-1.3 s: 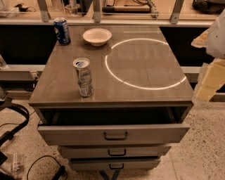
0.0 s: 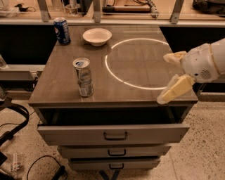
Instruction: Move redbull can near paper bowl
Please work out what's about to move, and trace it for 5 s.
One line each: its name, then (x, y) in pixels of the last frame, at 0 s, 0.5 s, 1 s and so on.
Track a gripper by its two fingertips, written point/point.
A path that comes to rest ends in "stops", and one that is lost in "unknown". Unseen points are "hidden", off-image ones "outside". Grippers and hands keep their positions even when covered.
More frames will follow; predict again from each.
slim silver Red Bull can: (83, 77) (83, 77) (83, 77) (83, 77) (83, 77) (83, 77) (83, 77) (83, 77) (83, 77) (91, 60) (99, 44)
white gripper with yellow fingers: (159, 101)/(165, 57) (146, 97)/(152, 57) (138, 96)/(145, 57) (132, 96)/(140, 56) (110, 92)/(120, 53) (85, 89)/(97, 51) (73, 84)/(83, 54) (67, 79)/(74, 60) (65, 76)/(69, 64) (73, 58)/(78, 46) (81, 40)/(86, 29)

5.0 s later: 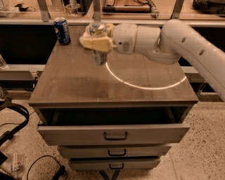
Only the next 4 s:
slim silver Red Bull can: (99, 44) (109, 24) (116, 17) (124, 17) (134, 18) (138, 23) (134, 28) (131, 31) (129, 31)
white gripper with yellow fingers: (81, 40)/(86, 29) (92, 19)/(98, 10) (99, 9)/(105, 2) (110, 9)/(115, 2) (122, 10)/(128, 4) (127, 16)/(134, 11) (123, 22)/(131, 17) (121, 24)/(129, 19) (119, 25)/(127, 20)

